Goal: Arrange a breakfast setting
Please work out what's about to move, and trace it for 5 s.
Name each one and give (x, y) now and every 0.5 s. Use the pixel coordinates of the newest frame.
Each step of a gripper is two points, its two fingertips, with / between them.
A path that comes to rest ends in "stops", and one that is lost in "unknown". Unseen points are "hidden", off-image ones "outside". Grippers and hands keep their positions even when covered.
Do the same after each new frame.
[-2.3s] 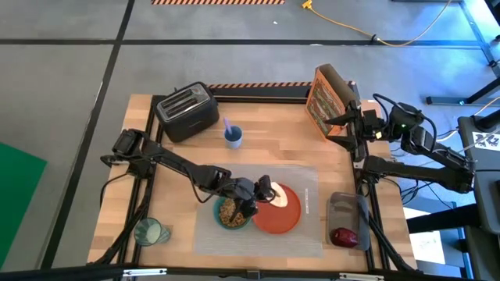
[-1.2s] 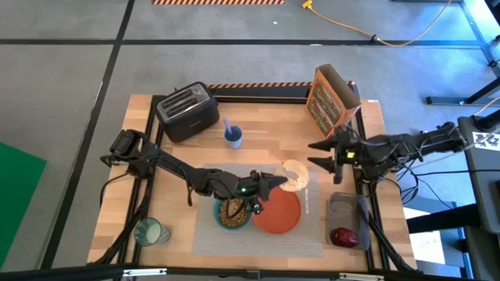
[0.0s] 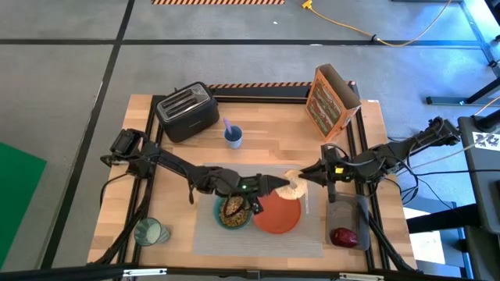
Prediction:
bagel half: (291, 184) (293, 180) (277, 195) (275, 198) stops
dark red apple: (344, 237) (344, 237) (344, 237) (344, 237) (344, 237) (344, 237) (344, 237) (344, 237) (341, 231) (336, 221) (328, 211)
robot's left gripper: (289, 180)/(287, 180) (269, 158)/(266, 166) (259, 137)/(259, 149) (257, 127)/(260, 139) (249, 139)/(253, 152) (252, 153)/(255, 166) (257, 150)/(259, 163) (257, 149)/(259, 162) (256, 149)/(259, 162) (256, 149)/(258, 162) (275, 169)/(274, 183)
robot's right gripper: (299, 178)/(299, 177) (301, 174)/(301, 173) (281, 188)/(281, 187) (276, 184)/(278, 179) (293, 187)/(297, 175) (335, 213)/(339, 201) (343, 235)/(346, 220) (346, 243)/(349, 225) (347, 243)/(350, 225) (345, 234)/(349, 220) (319, 216)/(324, 200)

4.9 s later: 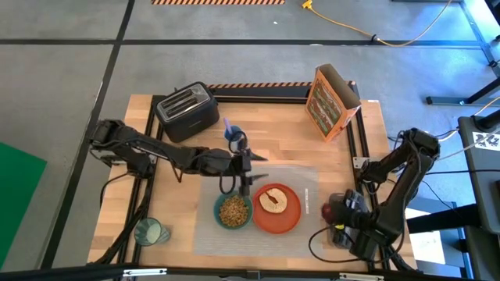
dark red apple: (332, 212) (310, 205) (292, 198) (289, 196) (288, 198) (288, 199) (286, 201) (287, 201) (287, 201) (286, 199) (286, 196)
robot's left gripper: (267, 160)/(268, 174) (289, 185)/(286, 199) (291, 190)/(288, 202) (291, 187)/(289, 197) (295, 189)/(294, 199) (295, 190)/(294, 197) (291, 197)/(290, 201) (291, 197)/(290, 201) (290, 202)/(289, 206) (287, 203)/(286, 206) (287, 196)/(286, 200)
robot's right gripper: (327, 221)/(332, 205) (298, 207)/(305, 191) (286, 206)/(293, 190) (282, 202)/(289, 186) (282, 204)/(288, 188) (282, 204)/(287, 188) (280, 208)/(285, 192) (279, 206)/(285, 190) stops

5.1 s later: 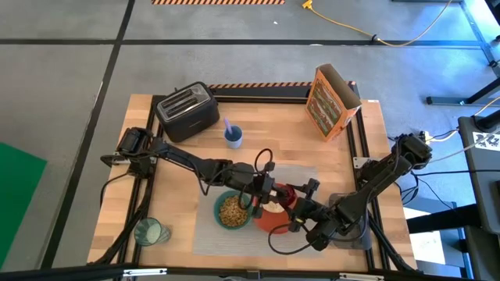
dark red apple: (286, 195) (286, 195) (286, 195) (286, 195) (284, 198) (282, 203) (281, 205) (281, 205) (281, 205) (281, 207) (289, 218)
robot's left gripper: (288, 194)/(287, 198) (288, 188)/(287, 195) (283, 186)/(281, 193) (285, 189)/(284, 196) (281, 201)/(278, 206) (280, 208)/(277, 212) (282, 203)/(279, 208) (281, 204)/(280, 206) (282, 203)/(282, 203) (283, 206)/(283, 207) (287, 210)/(287, 210)
robot's right gripper: (279, 203)/(286, 187) (279, 203)/(286, 187) (279, 200)/(286, 185) (278, 201)/(286, 185) (278, 204)/(285, 188) (276, 210)/(281, 193) (276, 212)/(280, 195) (275, 212)/(280, 195) (275, 211)/(280, 194) (276, 218)/(281, 197) (294, 232)/(295, 212)

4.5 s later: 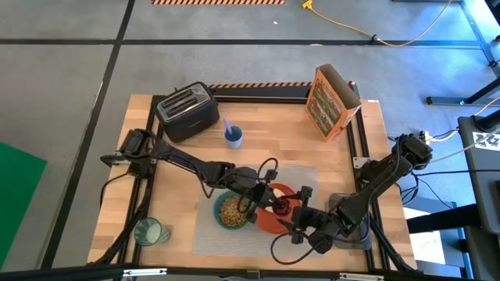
dark red apple: (281, 207) (289, 218) (291, 217) (288, 216) stops
robot's left gripper: (283, 206)/(283, 207) (287, 210)/(287, 210) (292, 214)/(292, 214) (288, 215)/(288, 215) (287, 213)/(287, 214) (288, 212)/(286, 217) (286, 200)/(283, 209) (249, 164)/(251, 174) (221, 144)/(225, 152) (221, 141)/(225, 148) (179, 189)/(177, 197)
robot's right gripper: (276, 218)/(281, 197) (294, 232)/(295, 212) (300, 228)/(303, 208) (300, 226)/(304, 206) (300, 225)/(304, 205) (301, 225)/(304, 205) (297, 215)/(303, 196) (298, 196)/(307, 179) (275, 190)/(283, 173) (265, 173)/(273, 156) (268, 164)/(275, 147)

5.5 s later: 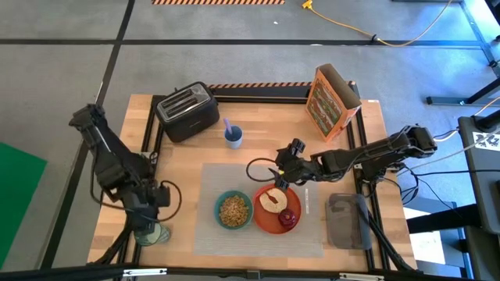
green glass of milk: (152, 232) (152, 232) (152, 232) (157, 211) (196, 168) (214, 166) (220, 174) stops
robot's left gripper: (159, 213)/(159, 222) (153, 216)/(153, 224) (155, 220)/(154, 227) (160, 204)/(160, 204) (189, 157)/(189, 157) (211, 155)/(211, 156) (216, 164)/(217, 165) (219, 152)/(220, 157) (217, 118)/(219, 124) (226, 112)/(229, 117) (226, 117)/(228, 121)
robot's right gripper: (269, 167)/(276, 151) (271, 168)/(279, 152) (271, 168)/(279, 152) (269, 167)/(277, 151) (270, 166)/(278, 150) (277, 164)/(285, 148) (276, 163)/(284, 147) (276, 151)/(285, 133) (259, 138)/(264, 120) (249, 137)/(255, 121) (240, 136)/(247, 121)

